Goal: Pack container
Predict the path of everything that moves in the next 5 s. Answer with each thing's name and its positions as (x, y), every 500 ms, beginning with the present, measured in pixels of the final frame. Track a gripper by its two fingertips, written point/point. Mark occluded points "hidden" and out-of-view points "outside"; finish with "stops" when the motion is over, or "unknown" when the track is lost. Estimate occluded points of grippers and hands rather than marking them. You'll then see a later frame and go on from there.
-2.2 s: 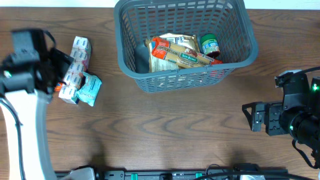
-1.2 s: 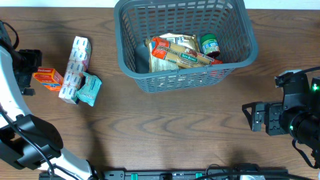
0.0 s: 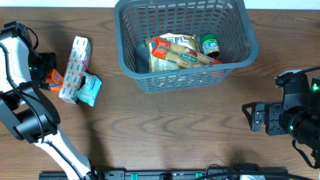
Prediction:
orange box: (49, 79) (49, 79) (47, 71) (44, 17) (74, 18) (111, 36) (136, 48) (141, 54) (143, 57) stops
robot's left gripper: (49, 89)/(56, 69) (49, 83)/(52, 75) (45, 76)/(47, 70) (27, 18)/(32, 10) (112, 4)/(122, 2) (123, 26)/(132, 25) (85, 18)/(120, 14) (26, 32)/(59, 18) (57, 44)/(83, 41) (71, 51)/(93, 49) (73, 53)/(94, 51)

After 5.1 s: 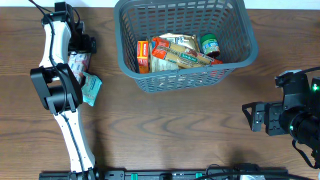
Kleenex tissue multipack: (75, 69) (77, 69) (74, 63) (73, 46) (93, 22) (168, 5) (192, 24) (190, 35) stops
robot's left gripper: (74, 54)/(95, 52) (79, 55)/(90, 54) (79, 54)/(87, 53) (41, 9)/(52, 7) outside outside/(177, 11) (202, 17)/(203, 29) outside/(184, 10) (12, 12)/(53, 6) (51, 40)/(81, 40) (76, 73)/(98, 70)

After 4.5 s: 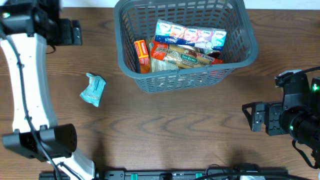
teal packet: (94, 89) (94, 89) (93, 90) (95, 89) (96, 89) (95, 83) (76, 36) (114, 21) (138, 37) (152, 57) (161, 69)
robot's left gripper: (51, 40)/(81, 40) (76, 73)/(98, 70) (89, 87)/(110, 84) (89, 89)/(107, 86) (93, 89)/(104, 87) (95, 86)/(100, 85) (70, 31)/(75, 31) (115, 17)/(121, 18) (121, 24)/(140, 29) (88, 21)/(124, 25) (66, 26)/(103, 23)

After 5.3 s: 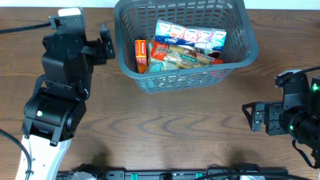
robot's left gripper: (67, 33)/(104, 31) (66, 93)/(99, 89) (70, 120)/(97, 113) (76, 121)/(101, 116) stops
robot's right gripper: (249, 107)/(285, 103) (249, 106)/(285, 103) (249, 107)/(285, 103) (249, 107)/(285, 103) (249, 107)/(285, 103) (249, 107)/(285, 103) (249, 107)/(285, 103) (247, 101)/(284, 95) (226, 116)/(257, 105) (212, 122)/(238, 113) (207, 120)/(231, 113)

